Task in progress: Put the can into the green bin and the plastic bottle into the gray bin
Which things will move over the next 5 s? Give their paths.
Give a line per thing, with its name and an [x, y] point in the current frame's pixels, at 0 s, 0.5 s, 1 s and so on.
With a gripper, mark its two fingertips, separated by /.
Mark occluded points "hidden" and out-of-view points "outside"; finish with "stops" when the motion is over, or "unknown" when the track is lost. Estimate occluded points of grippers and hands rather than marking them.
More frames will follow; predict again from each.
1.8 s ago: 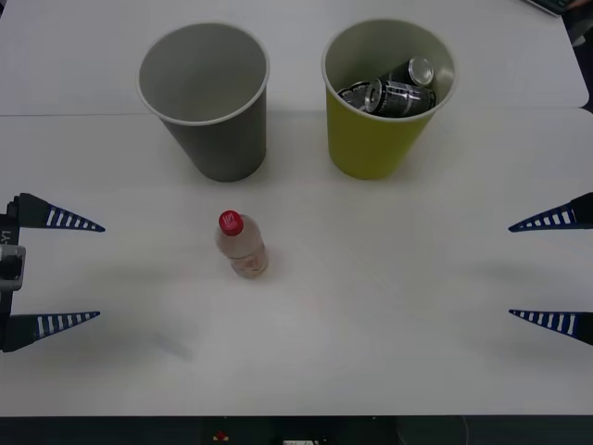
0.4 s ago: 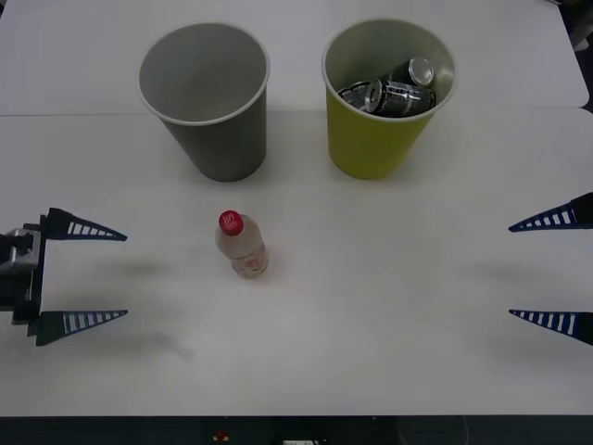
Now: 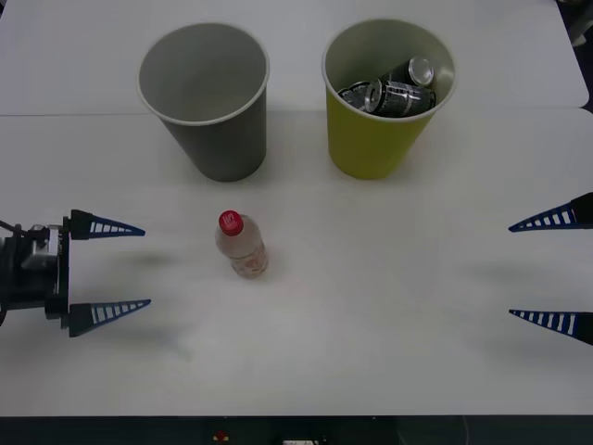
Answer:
plastic bottle with red cap: [243, 246] [243, 246] [243, 246] [243, 246] [244, 247] [246, 249] [244, 248] [233, 243] [218, 237] [195, 218] [167, 164]
robot's left gripper: [146, 301]/[141, 238] [171, 288]/[164, 230] [201, 285]/[195, 229] [238, 281]/[229, 226] [262, 280]/[251, 226] [264, 263]/[260, 246] [262, 259]/[260, 247] [249, 255]/[247, 242] [236, 255]/[234, 241] [211, 238]/[207, 223] [154, 208]/[148, 194]

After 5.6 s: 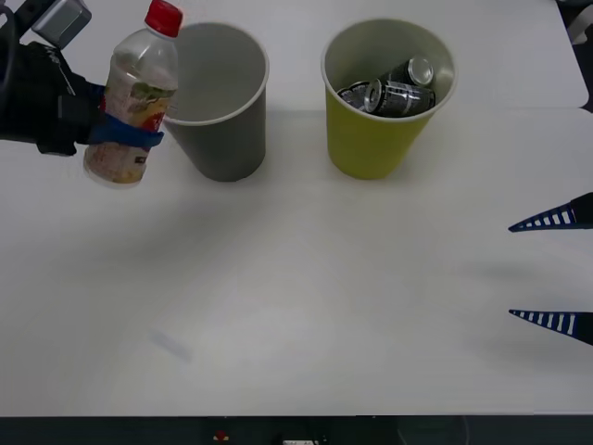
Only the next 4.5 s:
plastic bottle with red cap: [134, 100] [148, 48] [188, 27] [193, 27] [199, 46] [204, 91] [208, 119] stops
robot's left gripper: [152, 128]/[144, 116] [161, 72]/[153, 61] [193, 48]/[184, 39] [200, 46]/[191, 37] [214, 57]/[187, 31] [211, 66]/[180, 28] [179, 94]/[159, 46] [155, 158]/[141, 99] [132, 227]/[129, 157] [117, 273]/[120, 198]

